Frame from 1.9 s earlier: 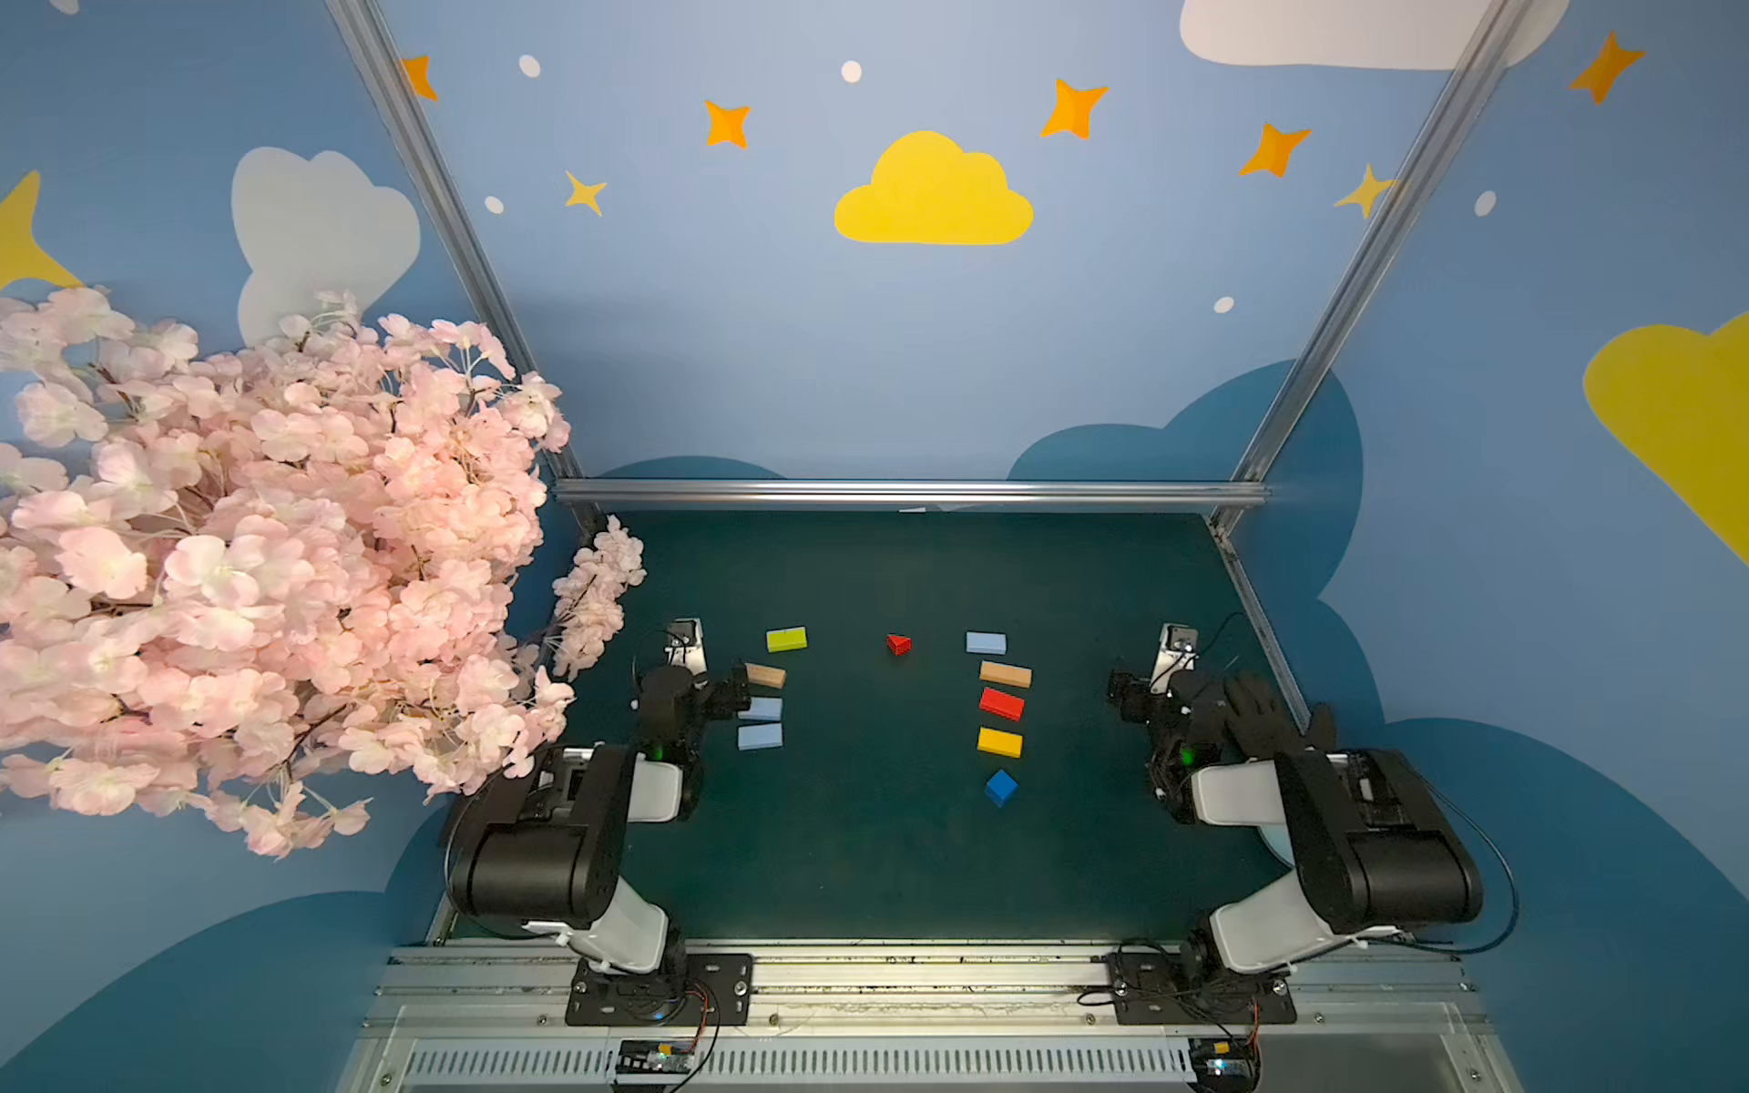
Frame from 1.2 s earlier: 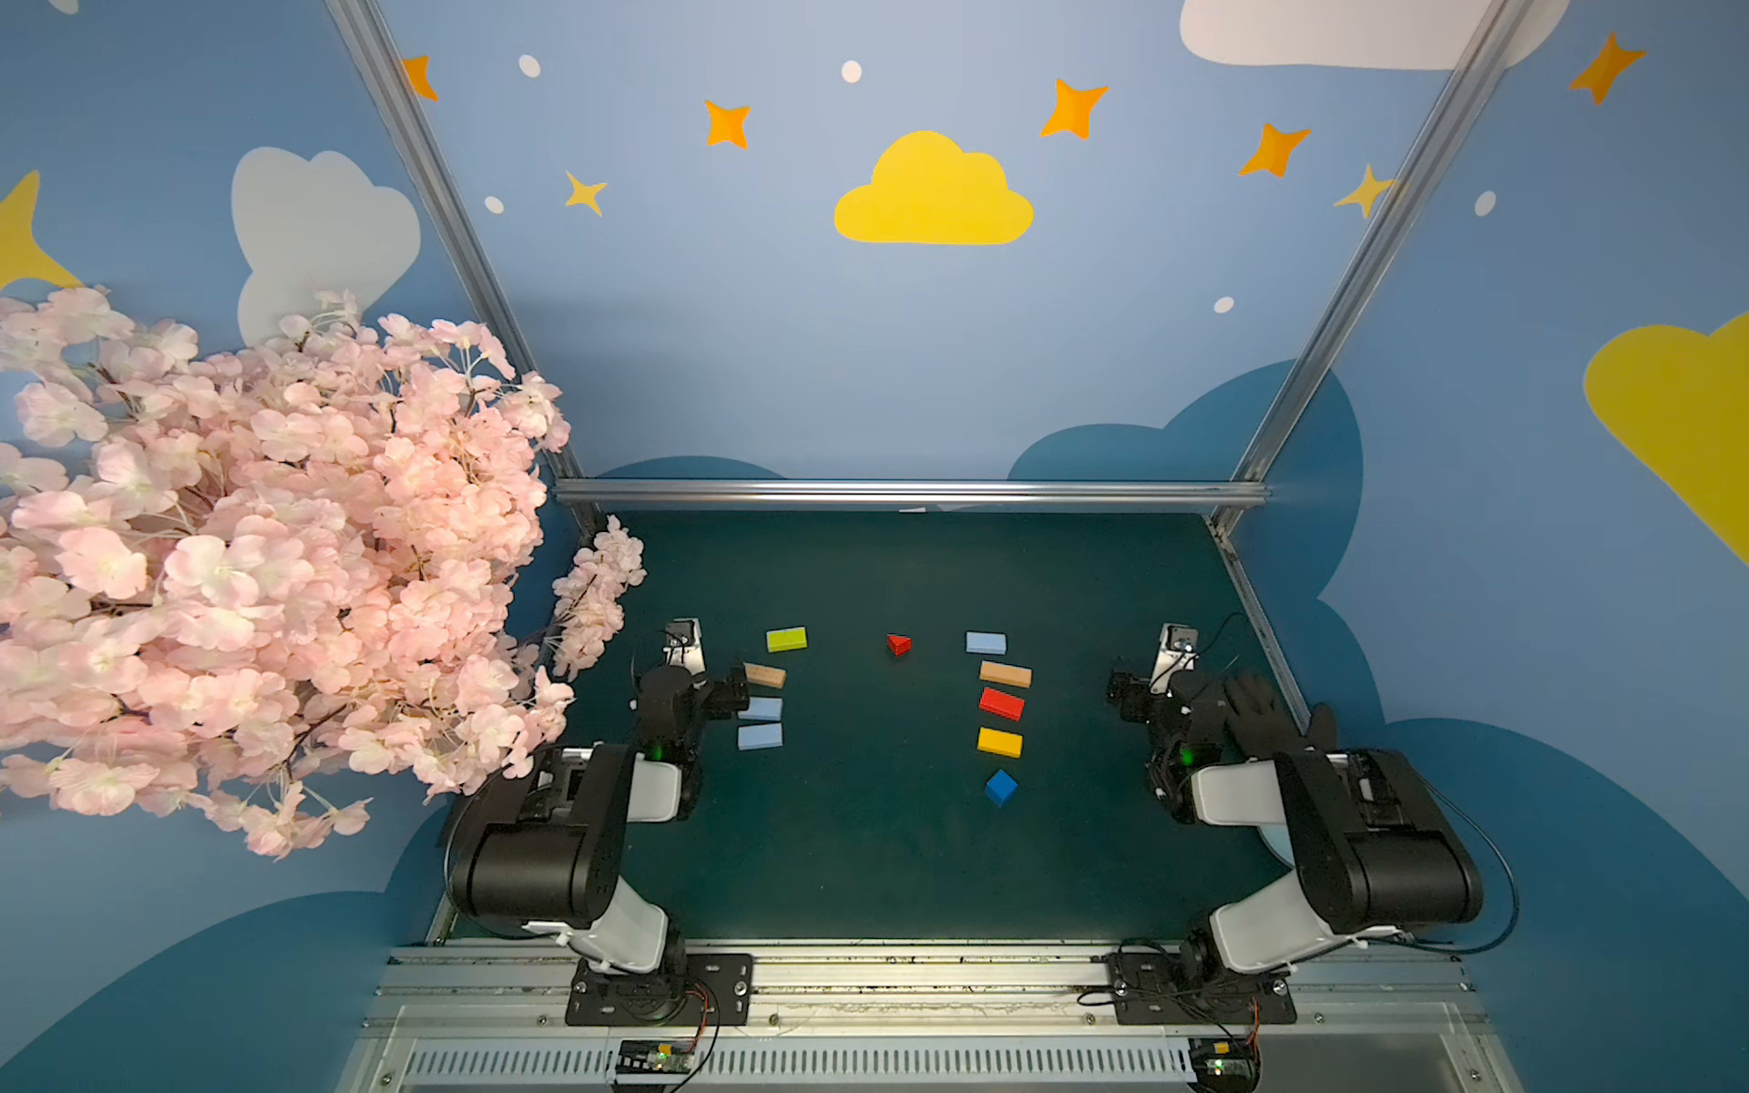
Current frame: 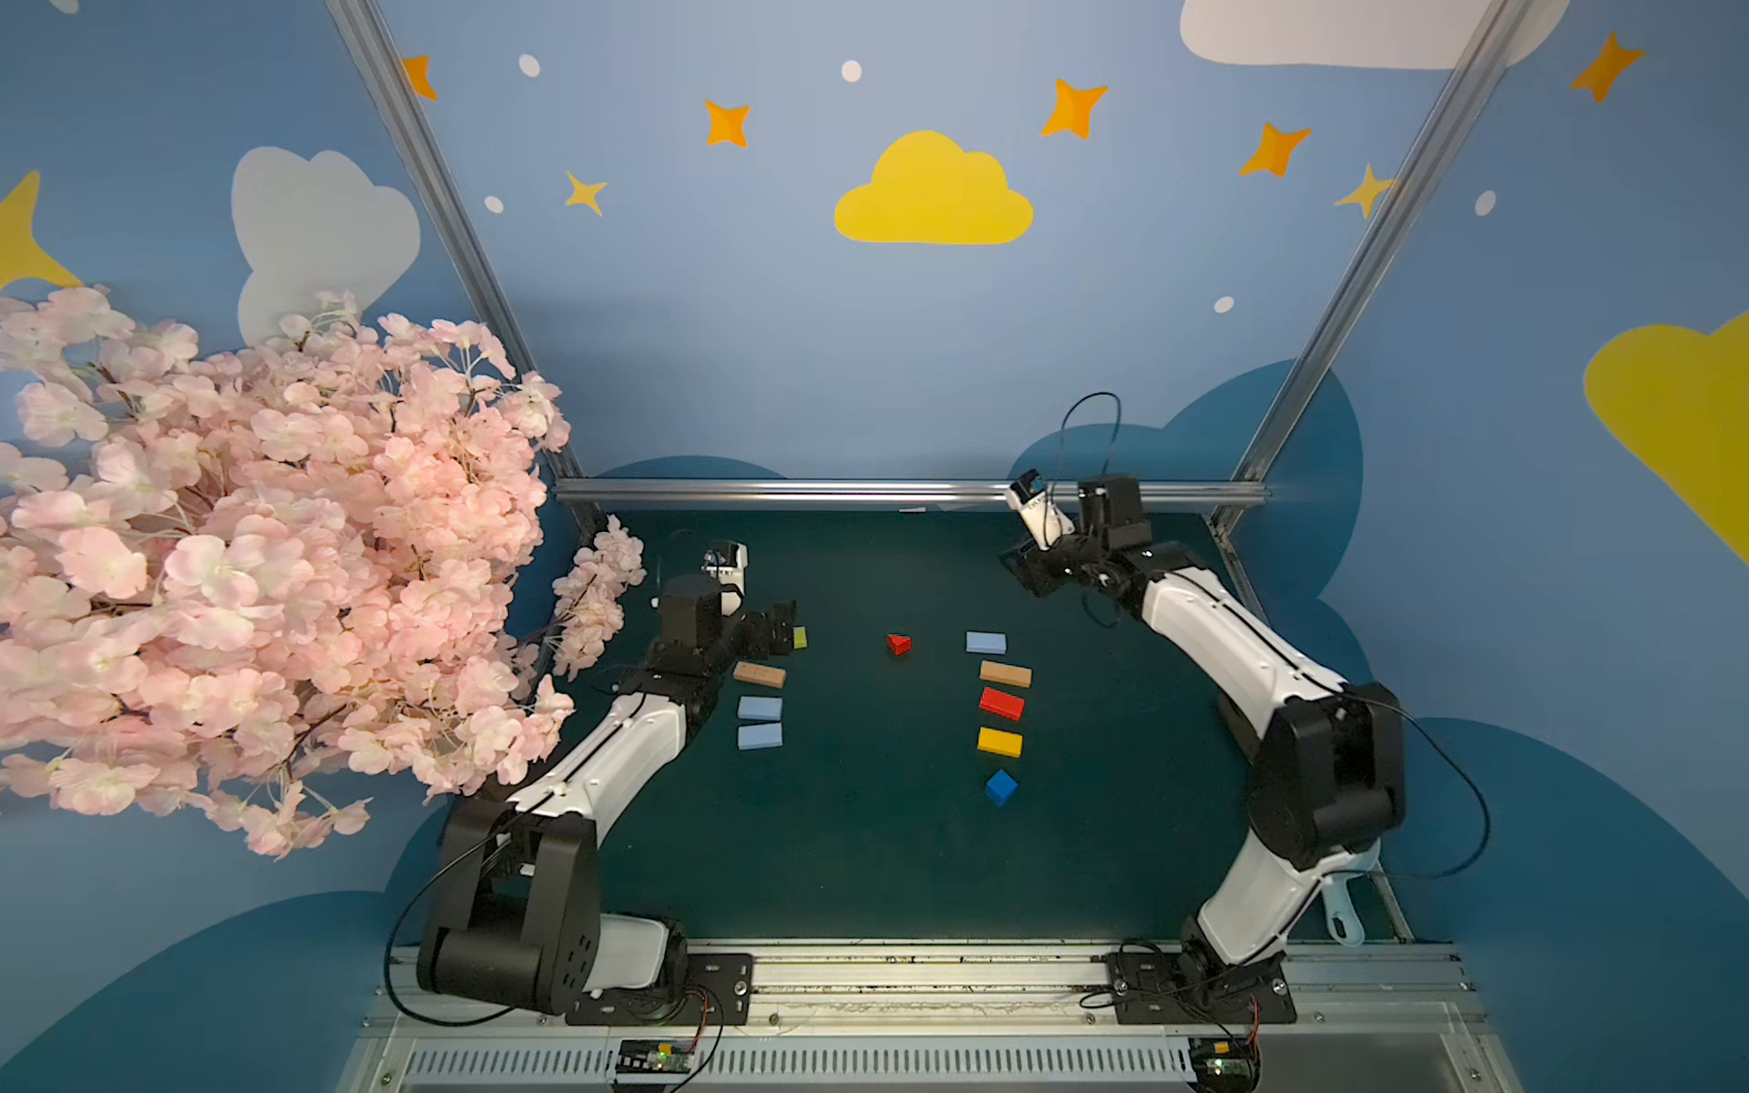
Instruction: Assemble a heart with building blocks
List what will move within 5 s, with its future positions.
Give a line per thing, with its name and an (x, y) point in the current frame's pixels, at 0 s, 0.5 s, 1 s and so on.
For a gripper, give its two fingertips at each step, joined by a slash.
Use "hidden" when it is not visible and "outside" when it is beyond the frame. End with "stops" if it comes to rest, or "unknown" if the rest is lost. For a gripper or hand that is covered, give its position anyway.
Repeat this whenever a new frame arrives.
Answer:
left gripper: (790, 648)/(792, 607) (820, 675)/(825, 642) (820, 680)/(825, 648) (820, 678)/(825, 645) (820, 678)/(825, 645) (820, 678)/(825, 645) (820, 679)/(825, 647) (820, 680)/(825, 649) (819, 671)/(828, 644) (818, 646)/(834, 627) (791, 646)/(828, 610)
right gripper: (1030, 590)/(1003, 557) (926, 637)/(907, 618) (913, 656)/(891, 634) (910, 660)/(889, 638) (908, 657)/(888, 637) (905, 654)/(888, 637) (903, 654)/(885, 637) (901, 655)/(882, 637) (922, 644)/(902, 623) (979, 614)/(958, 588) (1008, 620)/(984, 594)

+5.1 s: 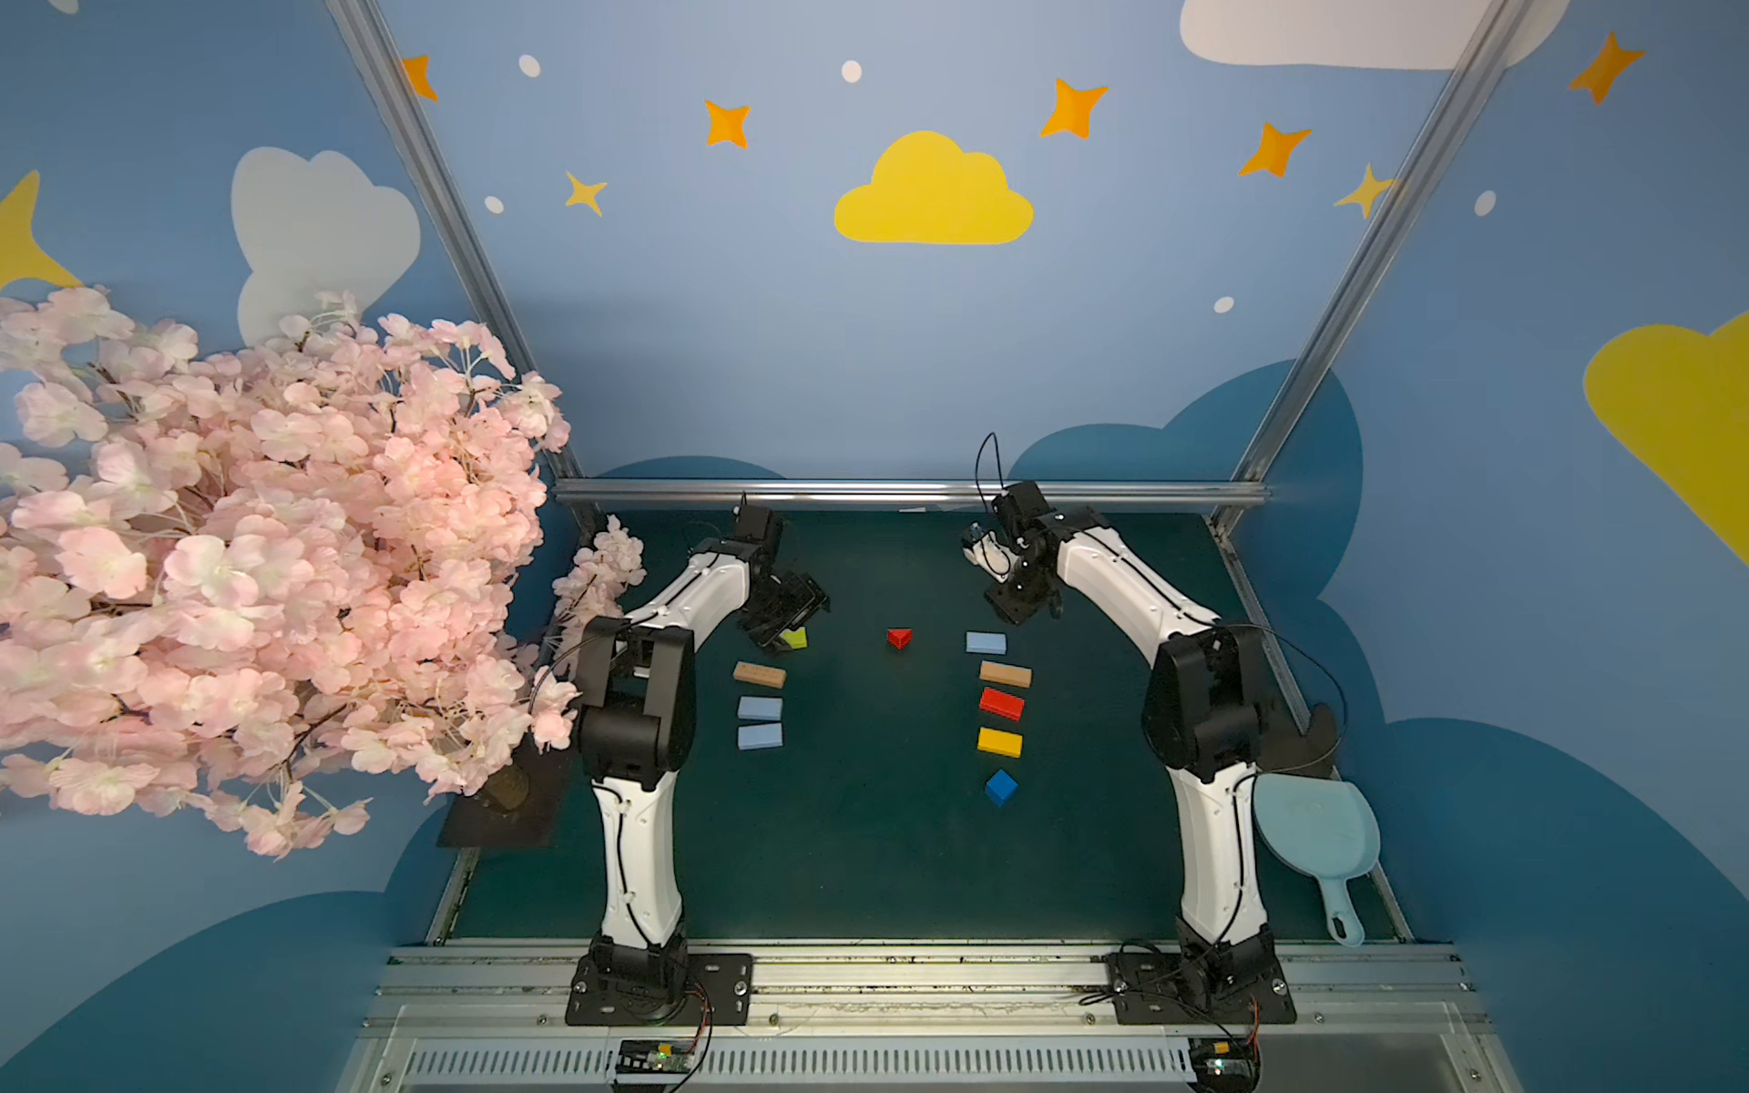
left gripper: (784, 648)/(825, 607) (779, 656)/(823, 618) (779, 653)/(816, 622) (781, 651)/(806, 632) (782, 655)/(809, 636) (803, 669)/(828, 650) (803, 669)/(827, 650) (790, 658)/(813, 641) stops
right gripper: (1011, 623)/(987, 598) (984, 645)/(962, 623) (984, 658)/(965, 634) (987, 655)/(970, 634) (988, 651)/(971, 632) (995, 637)/(976, 618) (996, 633)/(977, 615) (992, 636)/(973, 619) stops

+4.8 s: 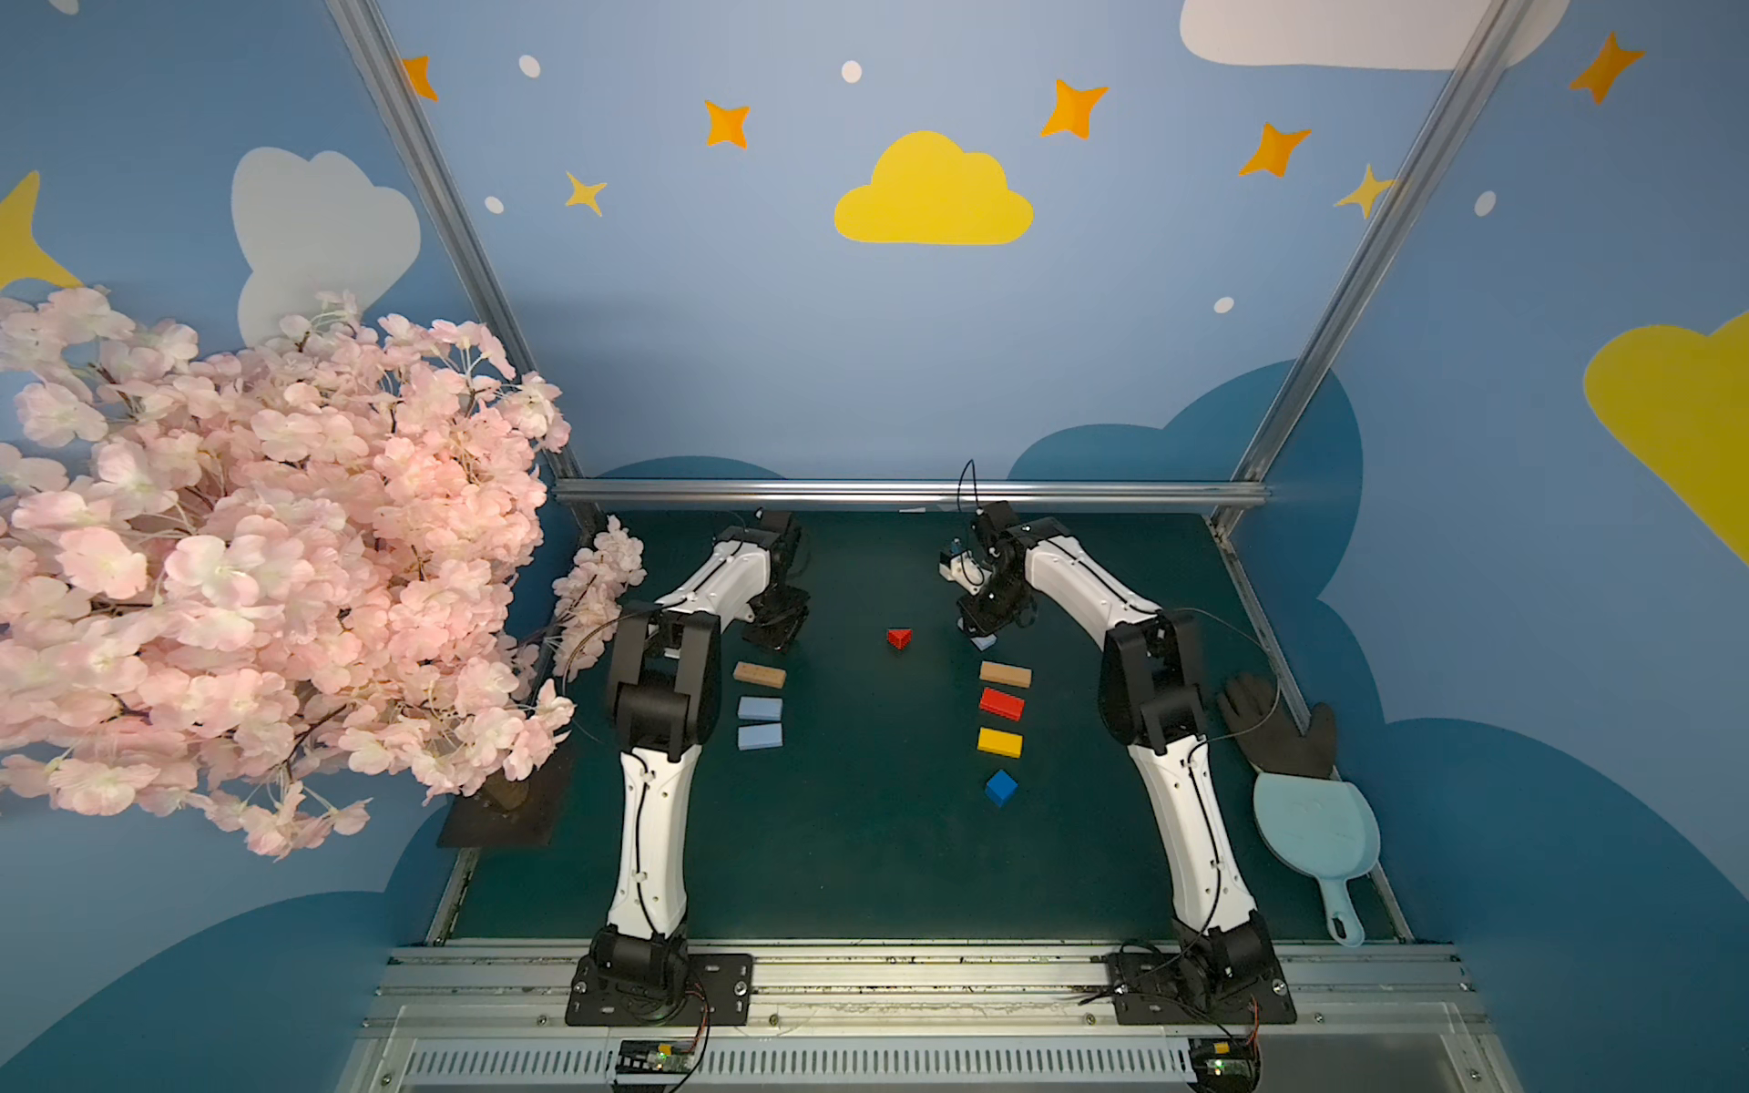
left gripper: (773, 648)/(795, 634) (786, 666)/(810, 652) (819, 672)/(842, 660) (832, 670)/(857, 665) (822, 675)/(856, 672) (812, 655)/(854, 650) stops

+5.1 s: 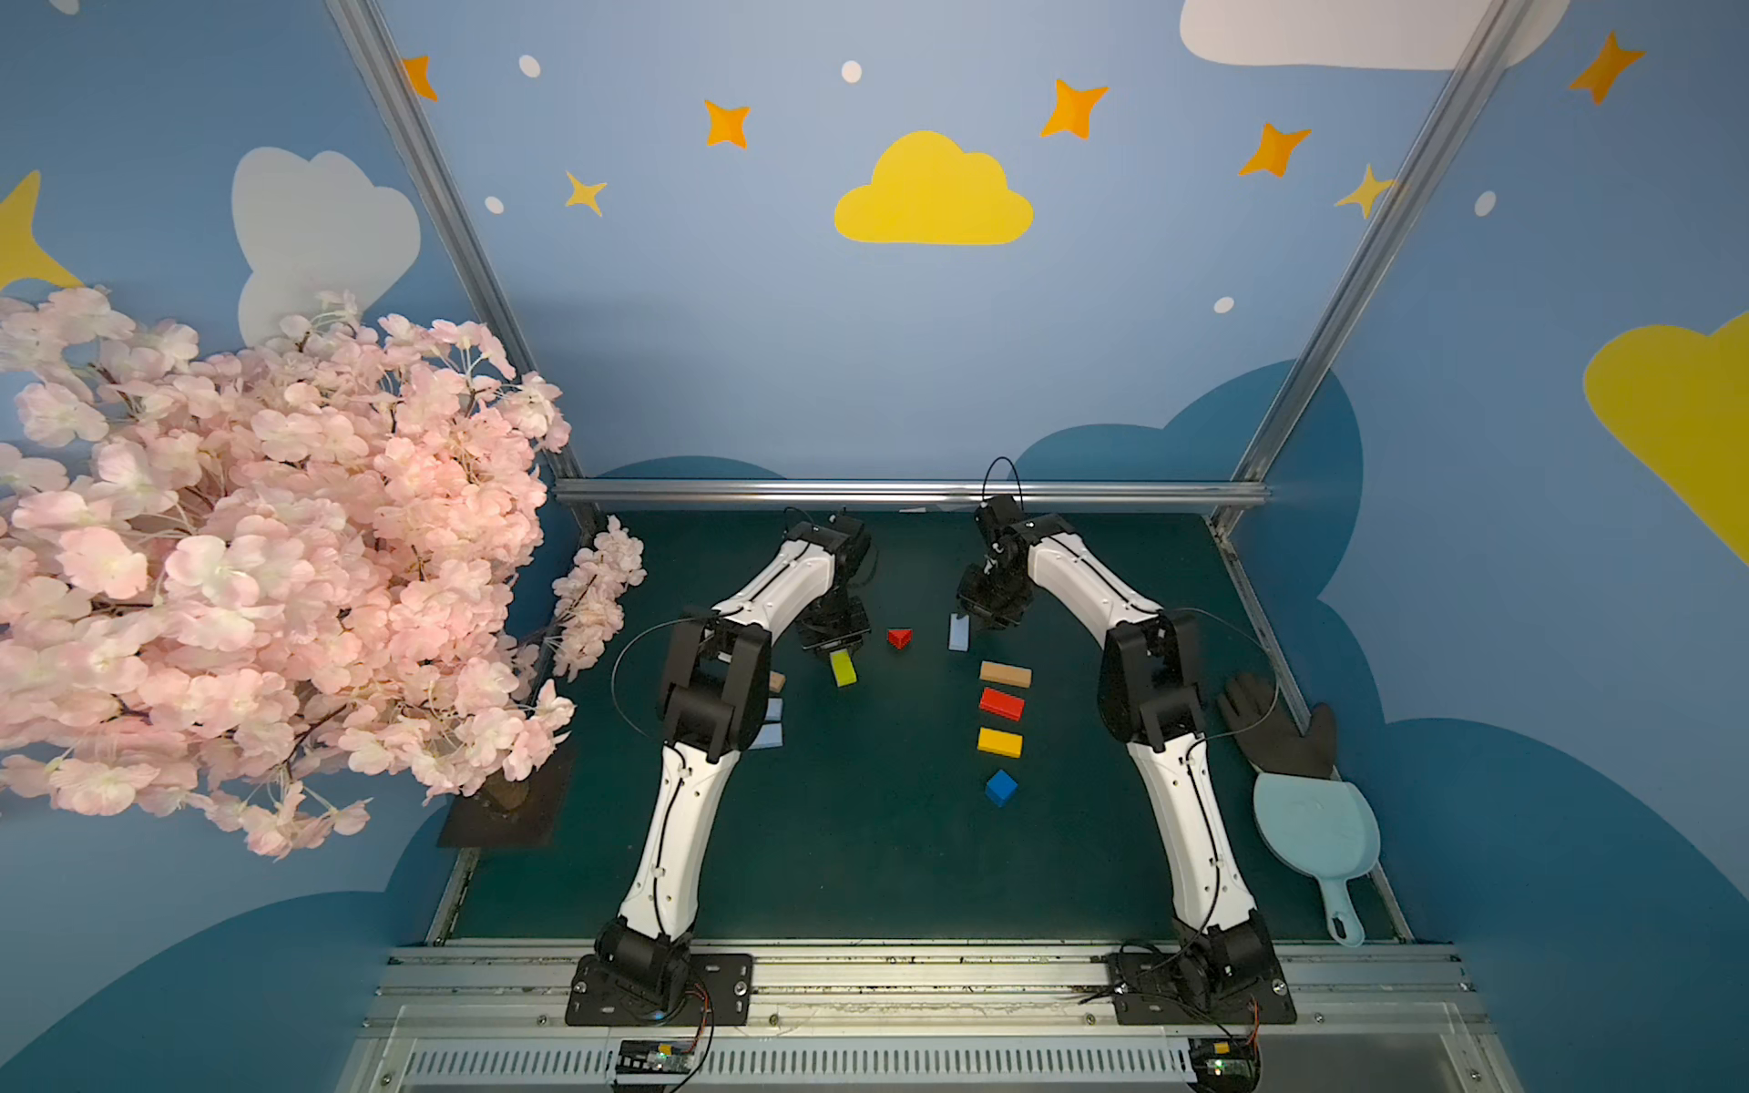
lime green block: (842, 667) (843, 666) (844, 664) (844, 664) (844, 664) (844, 664) (848, 662) (856, 656) (864, 650) stops
right gripper: (978, 620)/(959, 607) (972, 620)/(951, 608) (966, 620)/(942, 609) (963, 622)/(936, 615) (956, 621)/(929, 618) (956, 624)/(926, 624) (965, 628)/(939, 620) (972, 628)/(949, 616) (965, 632)/(944, 616) stops

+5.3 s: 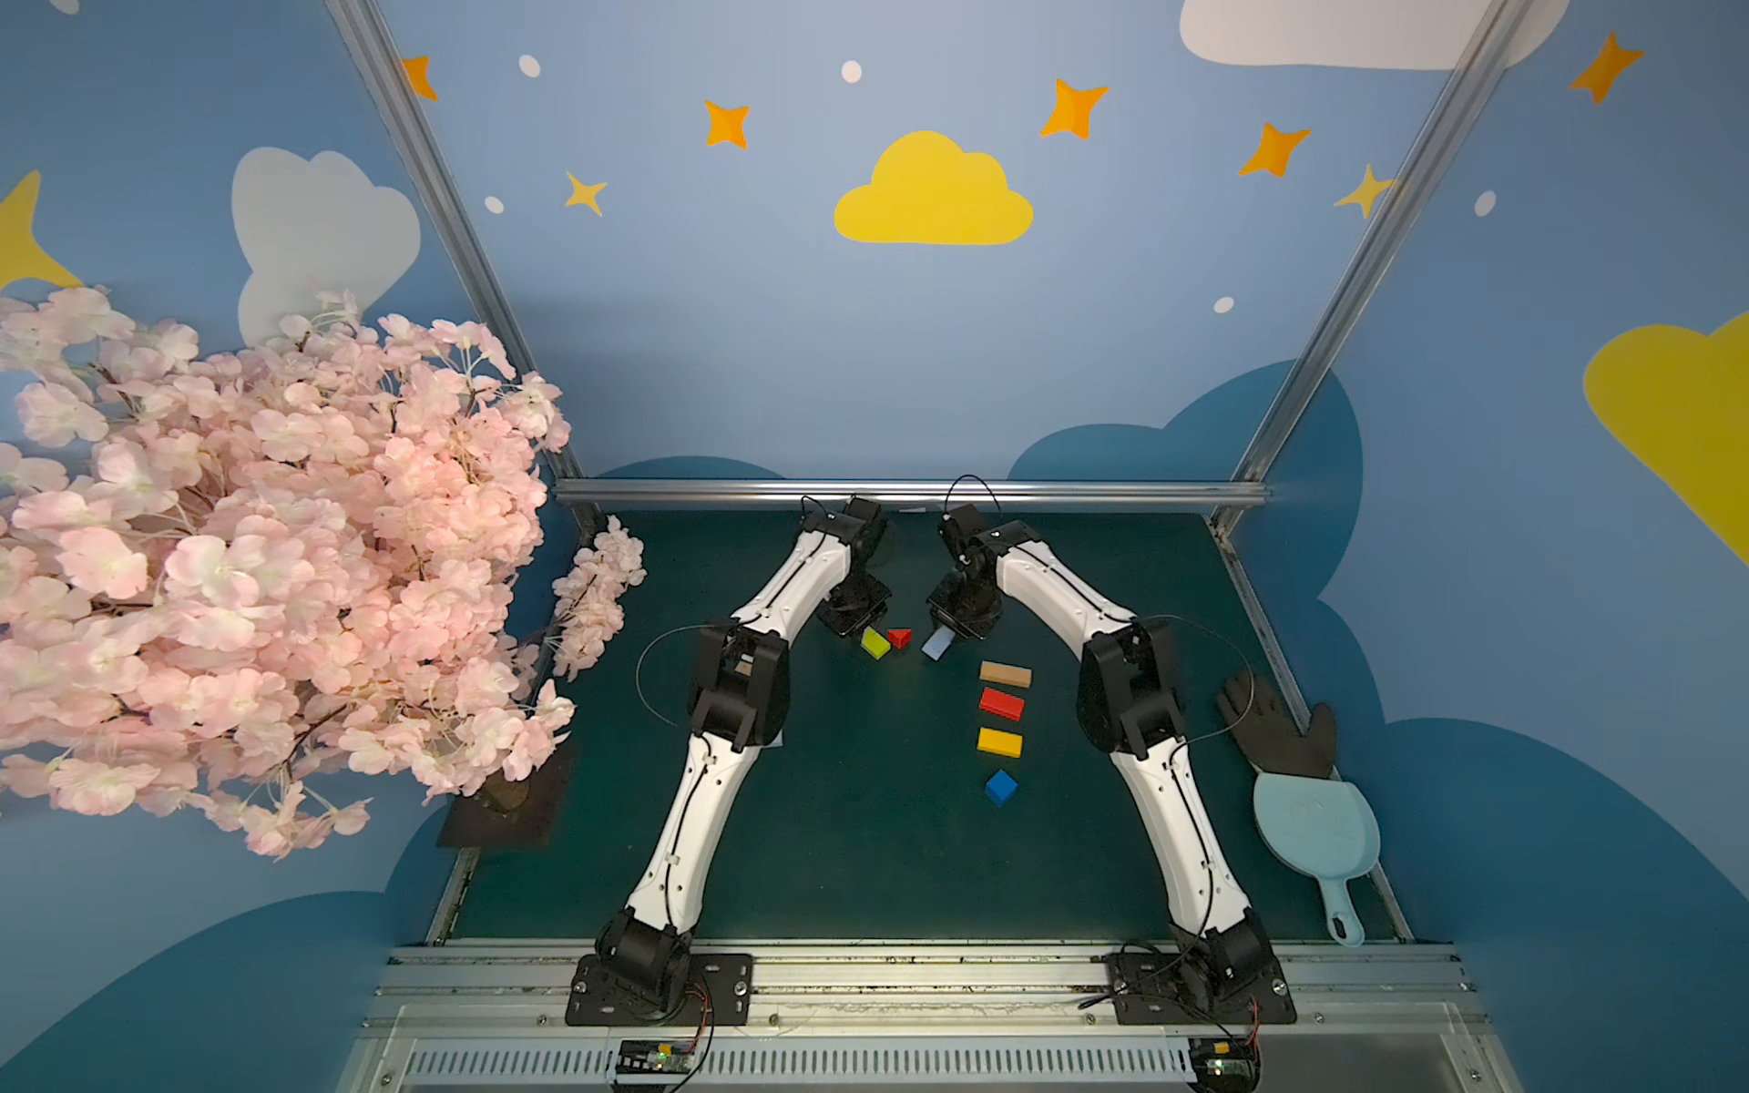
left gripper: (858, 637)/(874, 623) (861, 637)/(877, 623) (861, 637)/(880, 623) (851, 633)/(884, 613) (825, 625)/(873, 591) (799, 614)/(853, 573) (782, 624)/(842, 581) stops

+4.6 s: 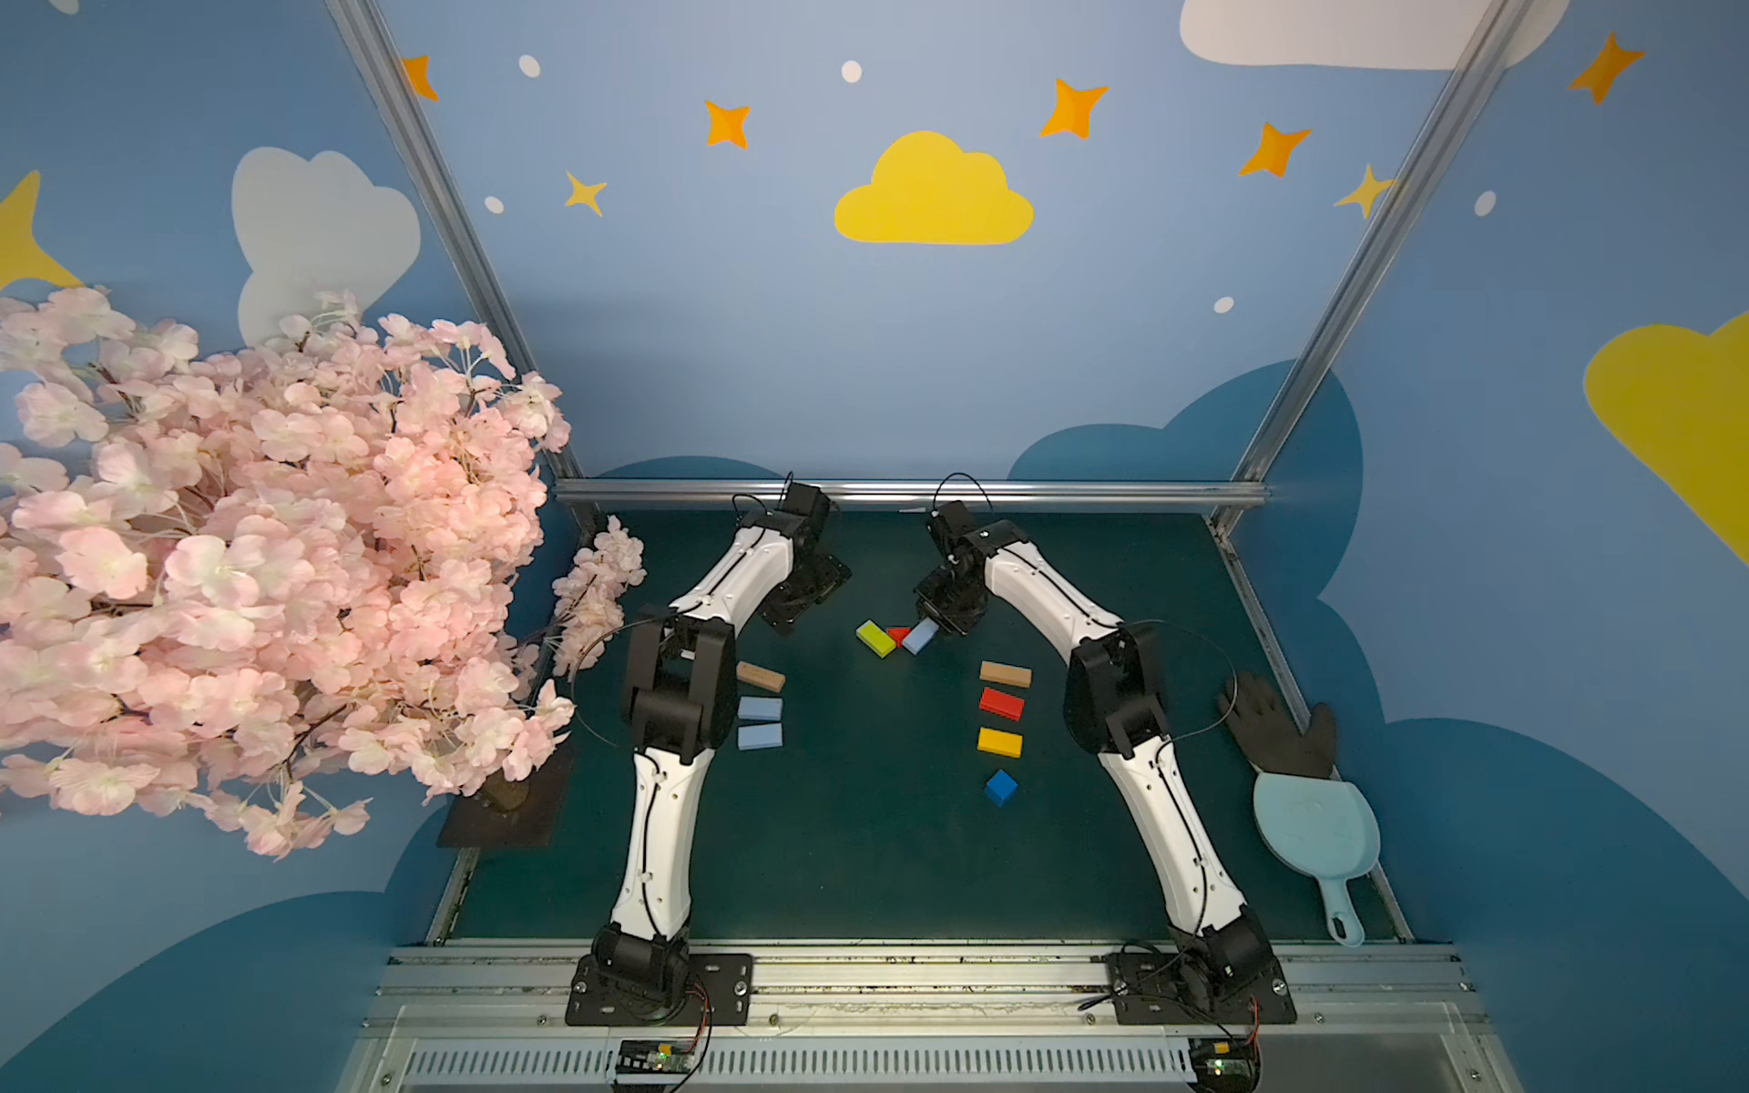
left gripper: (779, 628)/(842, 579) (779, 628)/(842, 579) (771, 627)/(834, 579) (747, 639)/(809, 594) (736, 667)/(792, 630) (746, 684)/(793, 656) (754, 689)/(793, 665) stops
right gripper: (943, 628)/(921, 612) (946, 628)/(918, 609) (949, 638)/(914, 607) (1002, 621)/(964, 590) (1034, 634)/(999, 619) (1028, 661)/(999, 648) (1020, 676)/(997, 654) (1016, 689)/(995, 661) stops

